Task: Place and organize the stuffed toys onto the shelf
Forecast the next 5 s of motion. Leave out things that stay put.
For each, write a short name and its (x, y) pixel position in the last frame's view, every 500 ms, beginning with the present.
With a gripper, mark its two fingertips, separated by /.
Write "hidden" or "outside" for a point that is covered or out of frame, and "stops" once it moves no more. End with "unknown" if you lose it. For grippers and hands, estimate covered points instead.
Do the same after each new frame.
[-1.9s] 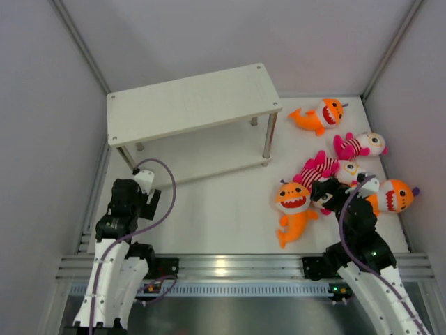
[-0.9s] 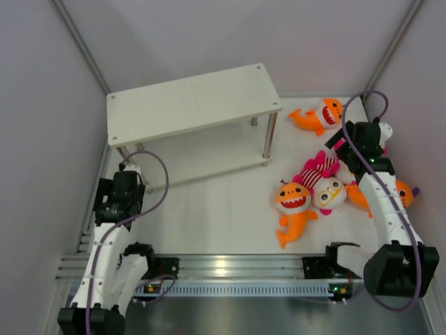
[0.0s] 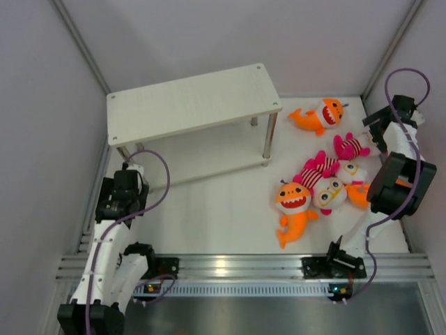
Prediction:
pink and white striped panda plush: (361, 145) (358, 144) (360, 131) (346, 69) (301, 44) (245, 54) (233, 63) (234, 67) (235, 65) stops
robot's left gripper: (104, 203)/(131, 207) (103, 205)/(129, 208) (103, 205)/(129, 208) (105, 207)/(131, 211) (104, 210)/(131, 214) stops
robot's right gripper: (367, 128)/(378, 146) (362, 139)/(369, 149) (365, 138)/(365, 138) (381, 55)/(381, 55) (257, 47)/(257, 47) (240, 52)/(240, 52) (238, 69)/(238, 69) (241, 70)/(241, 70) (240, 71)/(245, 68) (237, 72)/(248, 67) (235, 74)/(254, 64)

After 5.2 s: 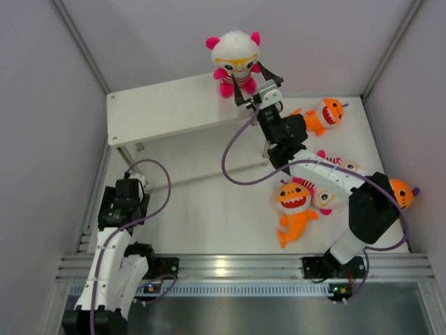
pink and white striped panda plush: (341, 169) (341, 169) (341, 169) (341, 169) (341, 169) (340, 167) (339, 164) (348, 142) (365, 80) (314, 27) (232, 30)
robot's left gripper: (106, 212)/(132, 216) (106, 213)/(132, 217) (106, 212)/(132, 217) (105, 211)/(131, 216) (106, 211)/(131, 216) (102, 211)/(127, 217) (98, 212)/(124, 218) (98, 214)/(124, 220) (98, 215)/(124, 221) (99, 219)/(124, 225) (99, 219)/(124, 225)
robot's right gripper: (234, 74)/(257, 63) (234, 77)/(261, 63) (253, 91)/(283, 75) (312, 146)/(334, 158) (359, 165)/(369, 185) (350, 151)/(361, 169) (347, 164)/(350, 169) (367, 149)/(367, 149) (382, 82)/(382, 82) (325, 16)/(325, 16) (237, 29)/(237, 29)

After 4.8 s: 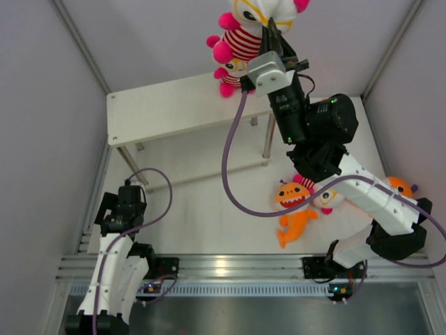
pink and white striped panda plush: (258, 20) (203, 43) (176, 66) (172, 68) (174, 73) (177, 76) stops
robot's right gripper: (267, 20)/(267, 20) (209, 49)/(209, 49) (179, 72)/(179, 72) (175, 73)/(175, 73) (179, 78)/(179, 78) (183, 81)/(183, 81) (182, 82)/(185, 78) (181, 83)/(188, 74) (179, 85)/(190, 72) (176, 96)/(192, 76) (172, 105)/(190, 85)

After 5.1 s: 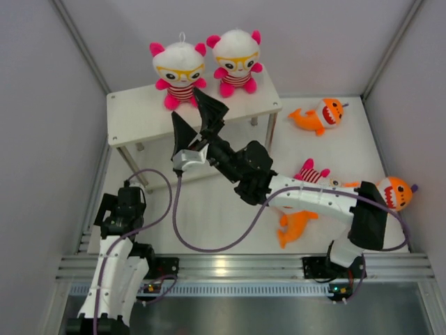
pink and white striped panda plush: (322, 187) (322, 187) (322, 187) (322, 184) (352, 140) (406, 59) (362, 15) (221, 80) (175, 119) (161, 140) (147, 152)
orange shark plush: (381, 195) (381, 195) (381, 195) (380, 193) (380, 191) (377, 187) stops
robot's left gripper: (98, 220)/(123, 225) (97, 217)/(123, 222) (96, 212)/(123, 216) (99, 208)/(126, 212) (114, 196)/(142, 205) (107, 179)/(139, 189) (91, 161)/(127, 167) (80, 160)/(120, 166) (87, 160)/(129, 171) (102, 155)/(142, 174) (107, 150)/(145, 167)
robot's right gripper: (173, 115)/(192, 92) (283, 122)/(315, 110) (325, 176)/(340, 186) (330, 185)/(333, 190) (366, 164)/(366, 164) (431, 80)/(431, 80) outside (196, 87)/(196, 87) (180, 126)/(180, 126) (164, 152)/(164, 152) (152, 163)/(152, 163)

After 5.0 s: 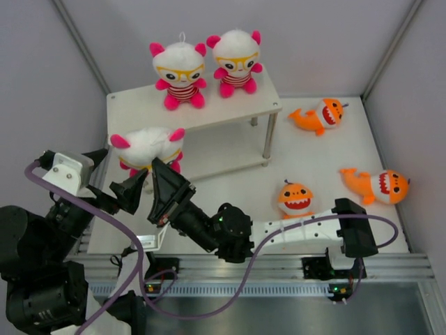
pink and white striped panda plush: (147, 151) (143, 157) (126, 146) (115, 117) (117, 93) (122, 91) (125, 89) (126, 87) stops
robot's left gripper: (107, 150)/(145, 168) (127, 156)/(133, 159) (115, 150)/(116, 151) (99, 119)/(100, 119) (104, 90)/(105, 90) (111, 86)/(112, 85) (114, 84)/(115, 84) (114, 82)/(117, 81) (109, 82)/(119, 81) (104, 82)/(121, 80) (100, 82)/(124, 80)
robot's right gripper: (153, 163)/(153, 163) (144, 169)/(144, 169) (139, 171)/(144, 166) (175, 157)/(193, 148) (230, 139)/(261, 124) (219, 146)/(246, 132) (220, 144)/(248, 130) (221, 144)/(248, 130) (221, 143)/(249, 129) (216, 146)/(244, 131) (216, 146)/(243, 131)

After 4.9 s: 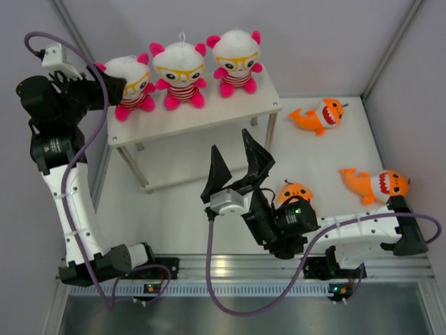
robot's left gripper: (100, 82)/(123, 80) (97, 83)/(124, 79) (96, 82)/(123, 78) (94, 80)/(122, 76) (92, 76)/(121, 74) (92, 76)/(120, 74) (87, 76)/(118, 74) (87, 81)/(119, 81) (101, 118)/(133, 122) (118, 177)/(147, 183) (117, 185)/(146, 191)
robot's right gripper: (216, 146)/(243, 131) (216, 146)/(243, 131) (216, 145)/(242, 131) (215, 146)/(242, 131) (216, 145)/(242, 130) (216, 145)/(243, 130) (215, 146)/(241, 131) (215, 147)/(241, 132) (236, 143)/(263, 127) (284, 173)/(311, 172) (290, 197)/(306, 199)

